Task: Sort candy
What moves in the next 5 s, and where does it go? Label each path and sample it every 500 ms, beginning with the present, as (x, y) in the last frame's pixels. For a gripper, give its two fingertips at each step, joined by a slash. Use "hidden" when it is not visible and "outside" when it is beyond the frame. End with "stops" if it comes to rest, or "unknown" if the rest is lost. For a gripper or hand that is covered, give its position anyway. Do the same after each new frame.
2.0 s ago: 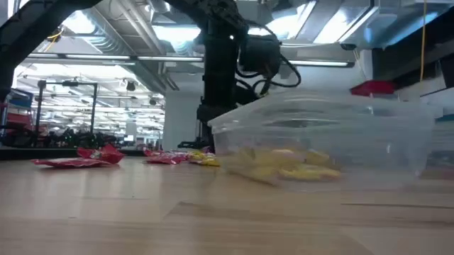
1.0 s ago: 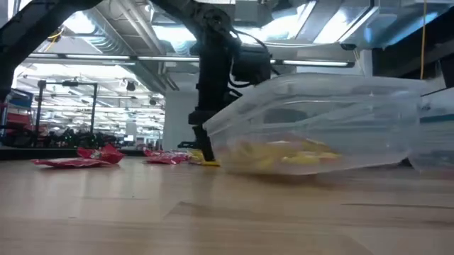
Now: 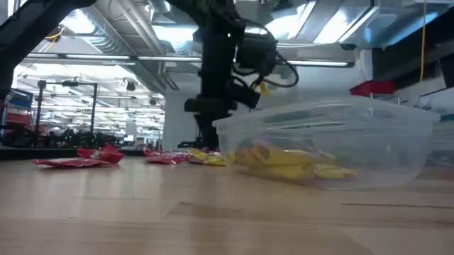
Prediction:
clear plastic container: (327, 142) (328, 142) (331, 142) (333, 142) (333, 142) (333, 142) (333, 142) (333, 142) (333, 142) (335, 141) (336, 141)
yellow candy packet: (227, 161) (231, 161) (255, 113) (295, 68) (312, 121) (303, 149) (302, 152) (302, 152) (302, 152) (305, 151) (309, 149)
yellow candy packet: (205, 157) (205, 157) (205, 157) (205, 157) (205, 157) (205, 157) (205, 157) (205, 157) (199, 159) (220, 148) (241, 136)
left gripper: (213, 155)/(217, 153) (218, 162)/(221, 160) (243, 113)/(246, 111) (284, 69)/(288, 66) (298, 121)/(308, 115) (276, 99)/(283, 94) (211, 100)/(215, 98) (209, 154)/(214, 152) (193, 164)/(198, 161) (216, 152)/(223, 149) (238, 140)/(248, 137)

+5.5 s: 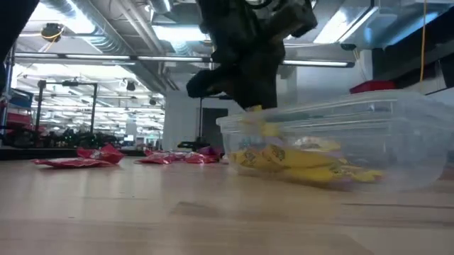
clear plastic container: (338, 141) (338, 141) (338, 141) (338, 141) (338, 141) (338, 141) (338, 141) (338, 141) (338, 141) (306, 139) (274, 138)
yellow candy packet: (312, 147) (311, 150) (311, 152) (311, 152) (311, 152) (311, 152) (311, 152) (311, 152) (311, 152) (289, 153) (267, 154)
yellow candy packet: (262, 125) (268, 127) (271, 128) (271, 128) (271, 128) (271, 128) (271, 128) (271, 128) (271, 128) (247, 129) (224, 129)
yellow candy packet: hidden hidden hidden hidden hidden hidden (319, 115) (301, 132) (306, 136) (293, 138) (281, 140)
left gripper: (261, 129)/(272, 125) (254, 114)/(264, 110) (247, 116)/(256, 112) (241, 144)/(248, 141) (248, 153)/(253, 151) (275, 135)/(280, 132) (302, 118)/(306, 114) (281, 132)/(292, 127) (254, 68)/(257, 64) outside outside
right gripper: outside outside outside outside outside outside outside outside (367, 59)/(376, 64) (355, 67)/(366, 71) (343, 74)/(355, 77)

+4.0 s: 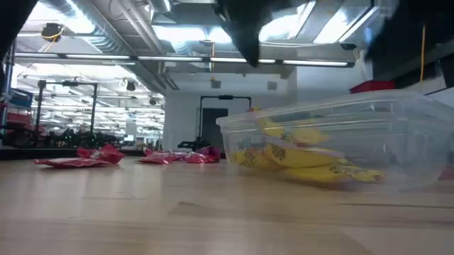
clear plastic container: (338, 141) (306, 139) (274, 138) (241, 136) stops
yellow candy packet: (311, 152) (289, 153) (267, 154) (245, 154) stops
yellow candy packet: (271, 128) (247, 129) (224, 129) (200, 130) stops
yellow candy packet: (306, 136) (293, 138) (281, 140) (268, 142) stops
red candy packet: hidden hidden hidden hidden hidden hidden hidden hidden (92, 35) (240, 61) (277, 162)
left gripper: (254, 68)/(257, 64) outside outside outside outside outside outside outside (77, 21)/(84, 18) (223, 61)/(234, 55) (253, 106)/(274, 106)
right gripper: (367, 59)/(376, 64) (355, 67)/(366, 71) (343, 74)/(355, 77) (331, 81)/(345, 84) (335, 82)/(350, 86) (336, 80)/(353, 83) (338, 73)/(357, 74) (347, 61)/(370, 60) (377, 20)/(404, 23) outside outside

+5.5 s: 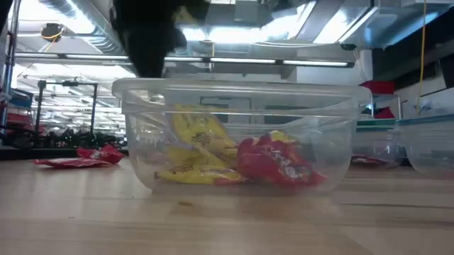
red candy packet: (72, 163) (72, 163) (72, 163) (79, 155) (144, 82) (212, 68) (223, 116) (213, 150) stops
crumpled red candy packet: (101, 154) (101, 154) (101, 154) (101, 154) (101, 154) (101, 154) (101, 154) (101, 154) (101, 154) (103, 155) (119, 141)
left gripper: (147, 91)/(156, 88) (110, 120)/(116, 110) (84, 170)/(91, 163) (84, 152)/(89, 148) (136, 66)/(142, 63) (199, 48)/(205, 43) (198, 90)/(208, 84) (165, 108)/(177, 102) (129, 91)/(136, 89) (106, 150)/(118, 154) (127, 149)/(131, 146)

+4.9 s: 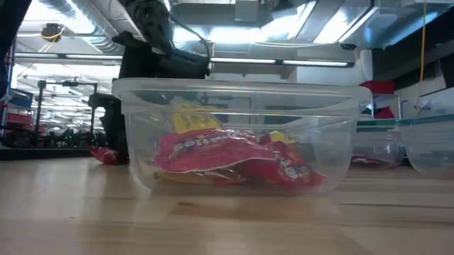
red candy packet: (277, 162) (283, 164) (283, 164) (283, 167) stops
crumpled red candy packet: (111, 155) (148, 86) (245, 82) (286, 129) (298, 138) stops
left gripper: (122, 163)/(126, 159) (147, 96)/(153, 94) (242, 79)/(258, 75) (292, 88)/(311, 78) (231, 89)/(243, 81) (187, 124)/(195, 121) (195, 149)/(204, 147) (196, 159)/(202, 157) (202, 155)/(208, 153) (209, 147)/(216, 145) (212, 161)/(218, 159)

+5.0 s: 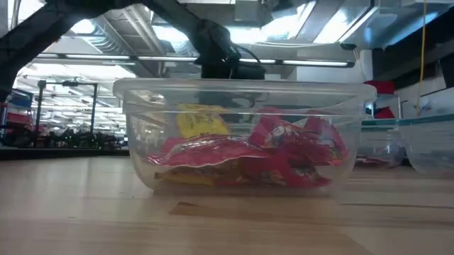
red candy packet: hidden hidden hidden (231, 119) (235, 133) stops
left gripper: (212, 161)/(218, 159) (211, 157)/(216, 156) (215, 135)/(221, 132) (218, 112)/(226, 109) (195, 87)/(204, 85) (178, 109)/(185, 106) (183, 147)/(192, 145) (184, 159)/(191, 157) (185, 150)/(189, 148) (199, 96)/(204, 93) (233, 32)/(242, 27)

